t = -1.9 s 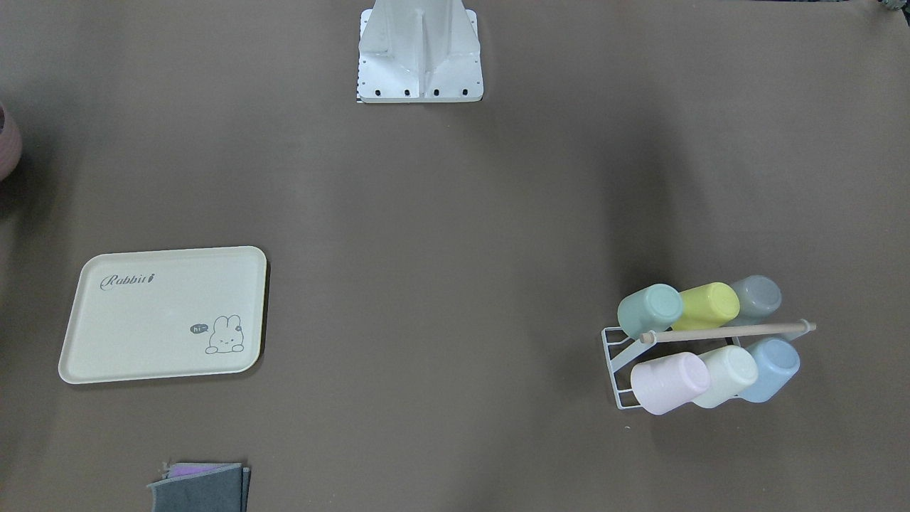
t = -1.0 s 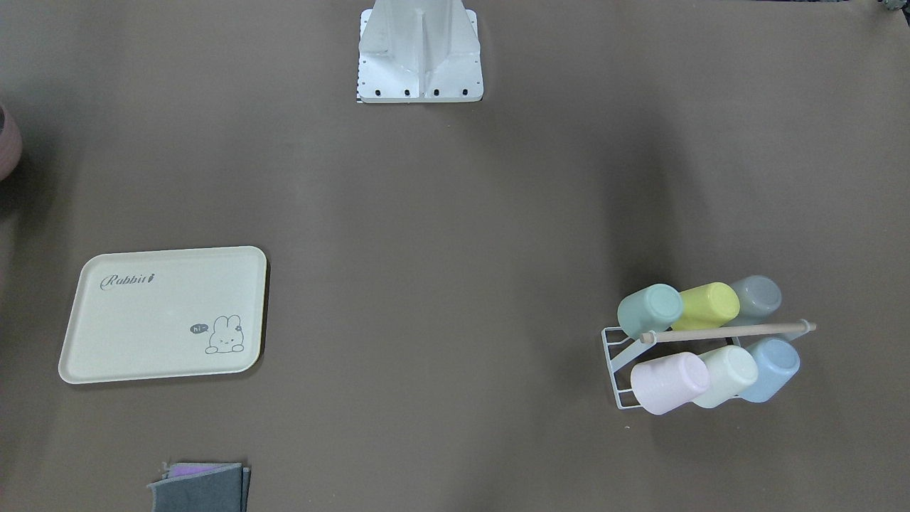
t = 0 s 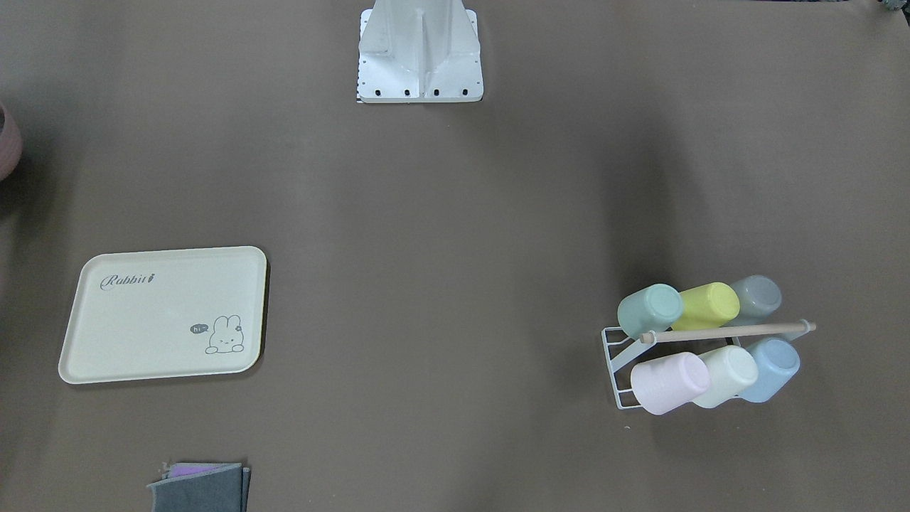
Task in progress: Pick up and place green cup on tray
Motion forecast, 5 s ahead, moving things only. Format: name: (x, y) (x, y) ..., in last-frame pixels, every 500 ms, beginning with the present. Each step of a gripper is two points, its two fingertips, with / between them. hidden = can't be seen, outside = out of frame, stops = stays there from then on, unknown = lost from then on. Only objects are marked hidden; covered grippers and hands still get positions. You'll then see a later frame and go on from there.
robot's left gripper: outside outside outside (861, 152)/(818, 164) (747, 189)/(685, 189) (679, 202)/(617, 186) (654, 217)/(616, 187) (621, 225)/(619, 202) (624, 238)/(653, 219) (622, 255)/(661, 235) (605, 261)/(650, 243)
robot's right gripper: outside outside outside (48, 292)/outside (64, 316)/(11, 329) (68, 322)/(18, 335) (72, 325)/(28, 335) (85, 325)/(46, 335) (86, 327)/(60, 334) (78, 330)/(72, 332) (76, 331)/(74, 331)

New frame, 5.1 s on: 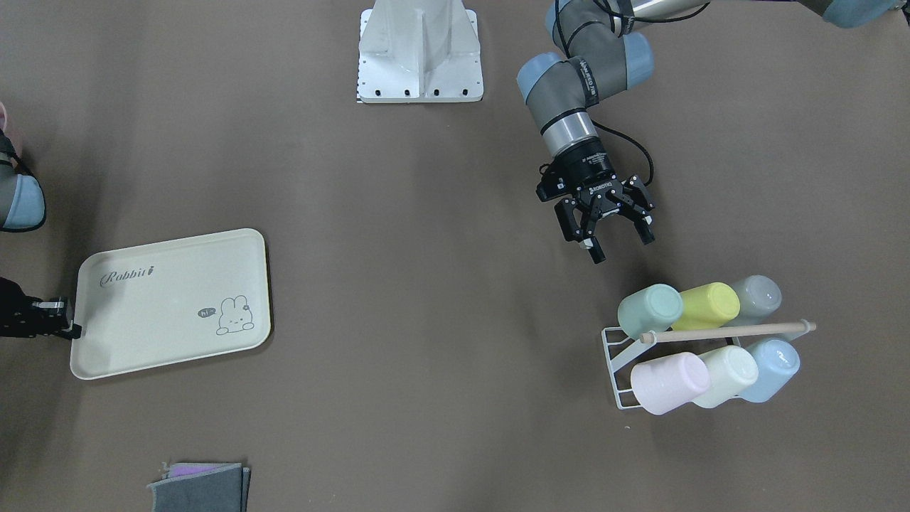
cream rabbit tray: (172, 303) (215, 307) (260, 308) (339, 275) (418, 242) (447, 228) (442, 230) (435, 235) (428, 240) stops
robot's left gripper: (603, 262)/(649, 244) (625, 262)/(670, 245) (623, 264)/(669, 247) (611, 266)/(657, 250) (612, 274)/(658, 258) (623, 287)/(668, 269) (630, 304)/(676, 284) (629, 316)/(675, 293) (637, 322)/(681, 299) (647, 324)/(680, 306) (648, 324)/(681, 306)
robot's right gripper: (76, 331)/(74, 331) (93, 332)/(91, 332) (164, 323)/(162, 323) (284, 283)/(282, 283) (354, 243)/(351, 243) (362, 238)/(360, 239) (354, 247)/(352, 247) (346, 253)/(344, 253) (341, 256)/(338, 257) (342, 258)/(326, 260) (319, 269)/(268, 274)

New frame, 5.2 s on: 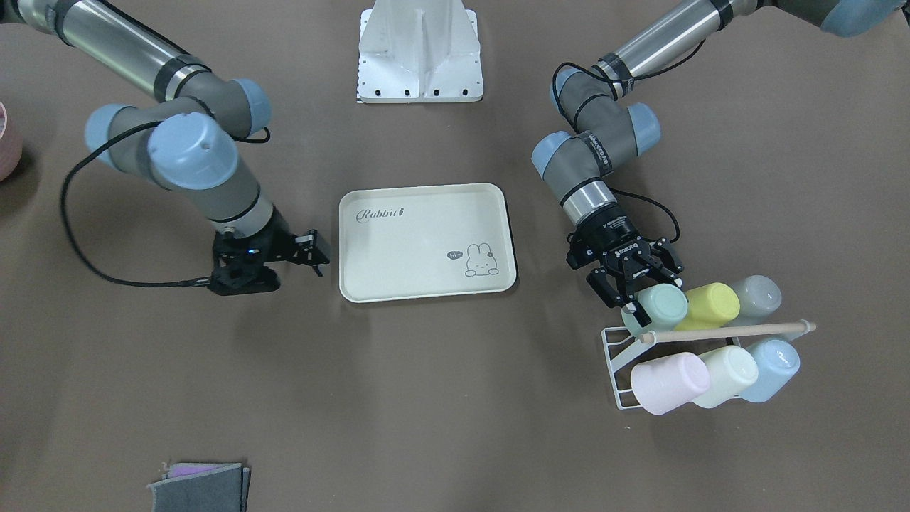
green cup: (654, 310) (666, 300) (678, 289) (699, 275) (680, 265) (597, 265) (531, 260) (484, 250) (437, 240) (409, 232) (402, 227)
robot's left gripper: (650, 323)/(683, 306) (653, 320)/(686, 303) (665, 304)/(700, 287) (703, 284)/(739, 268) (698, 274)/(726, 269) (606, 275)/(616, 280) (532, 289)/(519, 282) (472, 279)/(449, 259) (426, 259)/(403, 233) (402, 238)/(383, 210) (405, 241)/(386, 214)
robot's right gripper: (267, 283)/(212, 289) (105, 281)/(35, 292) outside outside outside outside outside stops

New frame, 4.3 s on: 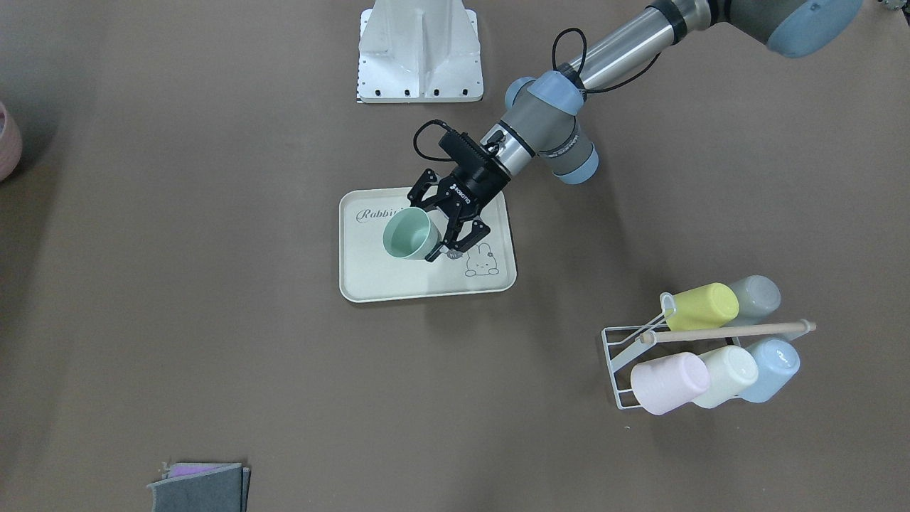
green cup: (412, 235) (405, 229) (398, 224) (391, 219) (397, 219) (404, 219) stops
robot's left gripper: (408, 243)/(387, 216) (404, 240)/(385, 213) (404, 241)/(385, 214) (402, 241)/(384, 215) (406, 241)/(382, 207) (406, 240)/(381, 203) (424, 231)/(398, 194) (413, 204)/(386, 163) (381, 196)/(351, 153) (374, 247)/(330, 205) (468, 329)/(398, 289)

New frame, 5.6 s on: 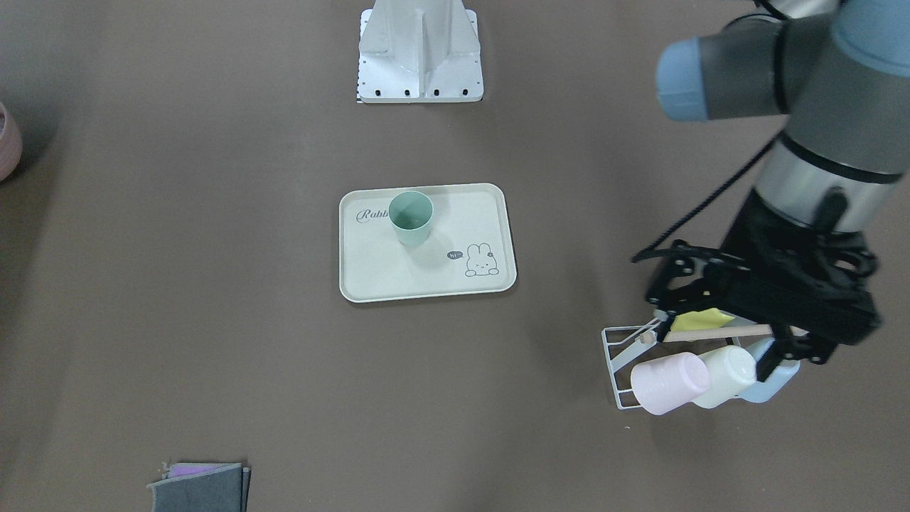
robot's left gripper: (749, 372)/(660, 336) outside/(848, 323) outside outside outside outside outside stops

